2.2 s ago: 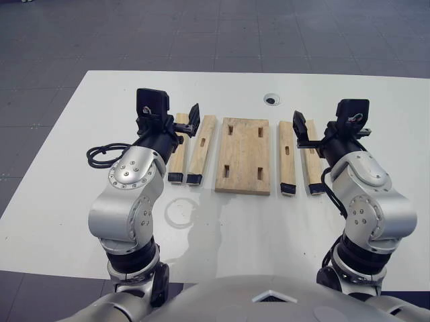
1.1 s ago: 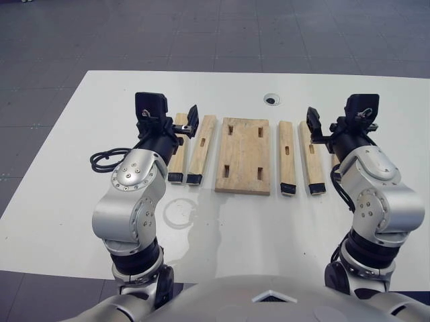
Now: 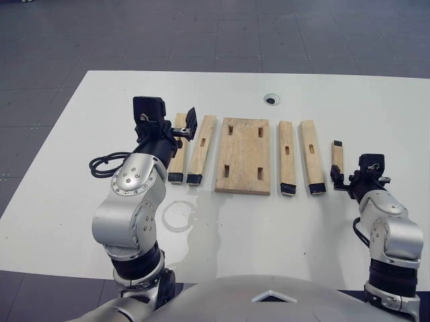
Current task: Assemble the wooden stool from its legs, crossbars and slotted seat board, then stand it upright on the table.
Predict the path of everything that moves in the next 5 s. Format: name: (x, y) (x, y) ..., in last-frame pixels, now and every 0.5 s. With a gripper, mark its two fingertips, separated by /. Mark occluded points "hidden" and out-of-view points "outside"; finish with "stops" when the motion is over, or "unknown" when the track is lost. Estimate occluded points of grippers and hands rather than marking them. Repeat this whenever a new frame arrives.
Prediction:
short wooden crossbar: (337, 162) (338, 162) (339, 161) (340, 78) (276, 71) (241, 79) (234, 92) (230, 100) (232, 98) (232, 99) (198, 105)
left gripper: (146, 107)/(193, 107) (147, 107)/(195, 108) (148, 107)/(196, 108) (216, 98)/(221, 106) (220, 93)/(212, 102) (224, 78)/(215, 92) (229, 74)/(220, 91) (228, 71)/(221, 83) (229, 66)/(226, 73) (226, 66)/(224, 72) (186, 73)/(188, 76)
right gripper: (333, 165)/(367, 166) (330, 172)/(357, 173) (336, 171)/(349, 171) (335, 95)/(352, 94) (279, 95)/(295, 87) (249, 105)/(264, 95) (241, 116)/(255, 106) (236, 122)/(250, 112) (238, 118)/(252, 109) (237, 125)/(253, 114) (236, 134)/(261, 118)

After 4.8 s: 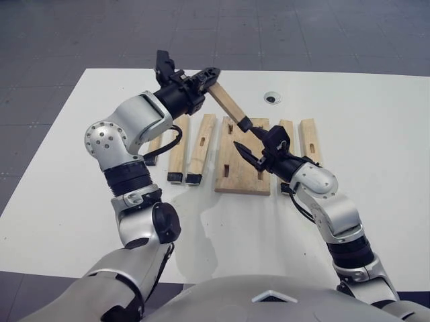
short wooden crossbar: (227, 103) (153, 109) (161, 116) (168, 124) (170, 127) (171, 131) (169, 132) (169, 137) stops
slotted wooden leg: (179, 148) (179, 148) (179, 148) (179, 148) (179, 149) (179, 151) (178, 152) (179, 157) stops
left gripper: (220, 69)/(218, 75) (136, 78)/(142, 76) (148, 89)/(154, 88) (160, 99)/(166, 99) (163, 103)/(169, 103) (163, 110)/(169, 109) (161, 111)/(167, 110) (162, 116)/(169, 115) (158, 115)/(171, 113) (158, 111)/(175, 109) (162, 108)/(180, 106)
right gripper: (234, 142)/(251, 127) (241, 123)/(276, 103) (246, 120)/(283, 102) (252, 117)/(290, 101) (253, 116)/(291, 100) (255, 113)/(294, 96) (255, 112)/(294, 95) (256, 111)/(295, 94) stops

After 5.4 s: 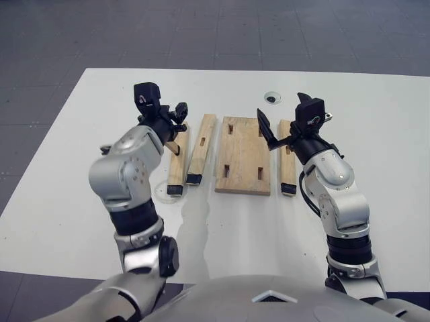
short wooden crossbar: (167, 140) (189, 147) (191, 148) (191, 148) (192, 149) (192, 149) (193, 150) (193, 150) (192, 150) (196, 141) (220, 80)
slotted wooden leg: (178, 158) (183, 136) (183, 137) (183, 137) (186, 138) (190, 138) (189, 138) (189, 138) (189, 138) (187, 135) (184, 136)
slotted wooden leg: (202, 150) (202, 150) (202, 150) (202, 150) (203, 151) (205, 151) (206, 152) (208, 152) stops
left gripper: (166, 105)/(185, 103) (159, 54)/(179, 48) (158, 67)/(179, 64) (170, 130)/(191, 131) (170, 159)/(189, 160) (174, 164)/(193, 165) (173, 166)/(190, 167) (176, 163)/(193, 164) (182, 159)/(197, 160) (187, 153)/(200, 152) (215, 101)/(219, 105)
right gripper: (258, 109)/(298, 93) (255, 110)/(294, 95) (254, 110)/(294, 95) (254, 110)/(295, 96) (255, 111)/(295, 96) (256, 111)/(296, 98) (255, 112)/(296, 98) (254, 113)/(295, 100) (254, 114)/(294, 101) (268, 96)/(304, 95) (269, 68)/(293, 48)

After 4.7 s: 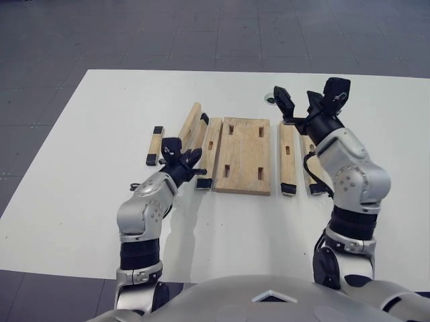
short wooden crossbar: (198, 136) (236, 57) (274, 40) (274, 44) (275, 42) (271, 57) (254, 113) (243, 131) (235, 139) (236, 131) (236, 121)
left gripper: (189, 150)/(200, 149) (231, 83)/(232, 88) (260, 74)/(261, 79) (261, 81)/(259, 86) (250, 91)/(247, 98) (243, 101)/(236, 108) (246, 113)/(238, 109) (251, 118)/(244, 109) (244, 94)/(238, 91) (208, 87)/(208, 91) (169, 138)/(185, 143)
right gripper: (275, 87)/(308, 92) (266, 65)/(285, 36) (261, 78)/(270, 46) (262, 76)/(260, 54) (264, 69)/(261, 51) (262, 80)/(258, 69) (248, 138)/(245, 136) (239, 154)/(236, 153) (232, 159)/(229, 160) (231, 152)/(228, 151) (231, 143)/(228, 142)

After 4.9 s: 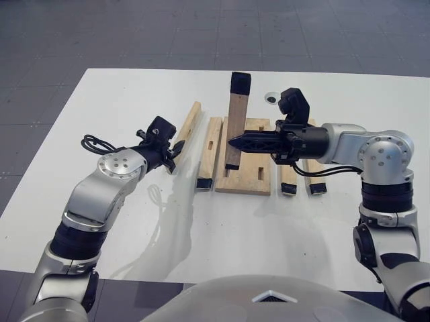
short wooden crossbar: (236, 121) (236, 122) (234, 121) (233, 121) (233, 123) (233, 123) (229, 128) (228, 130) (219, 121) (201, 105) (179, 115)
slotted wooden leg: (183, 137) (183, 137) (184, 137) (199, 146) stops
left gripper: (169, 135)/(185, 141) (169, 146)/(185, 150) (169, 158)/(183, 162) (197, 168)/(202, 171) (189, 160)/(191, 165) (202, 90)/(195, 97) (228, 103)/(222, 102) (245, 104)/(240, 102) (236, 94)/(231, 93) (214, 81)/(208, 80) (173, 93)/(181, 95)
right gripper: (231, 143)/(228, 142) (230, 144)/(227, 142) (228, 142)/(225, 141) (228, 143)/(225, 142) (228, 146)/(225, 144) (228, 148)/(225, 148) (224, 152)/(221, 151) (224, 153)/(221, 152) (227, 147)/(224, 150) (231, 140)/(228, 148) (267, 88)/(280, 84)

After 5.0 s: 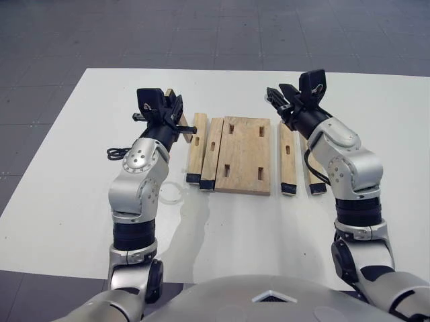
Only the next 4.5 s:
short wooden crossbar: (179, 115) (189, 123) (182, 127) (175, 131) (173, 132) (170, 133) (167, 134) (166, 135) (169, 140) (169, 141)
slotted wooden leg: (197, 149) (197, 149) (191, 152) (185, 155) (181, 156) (178, 156) (177, 157) (177, 157) (179, 161) (180, 162)
left gripper: (173, 93)/(181, 95) (184, 101)/(190, 103) (177, 108)/(182, 109) (169, 114)/(175, 114) (167, 114)/(172, 114) (165, 115)/(170, 115) (148, 101)/(167, 99) (146, 62)/(167, 59) (147, 87)/(165, 82) outside
right gripper: (267, 88)/(280, 84) (265, 96)/(279, 93) (267, 94)/(280, 91) (268, 92)/(281, 89) (270, 89)/(283, 86) (271, 86)/(284, 83) (271, 85)/(284, 82) (272, 87)/(285, 84) (275, 85)/(288, 82) (275, 88)/(287, 86)

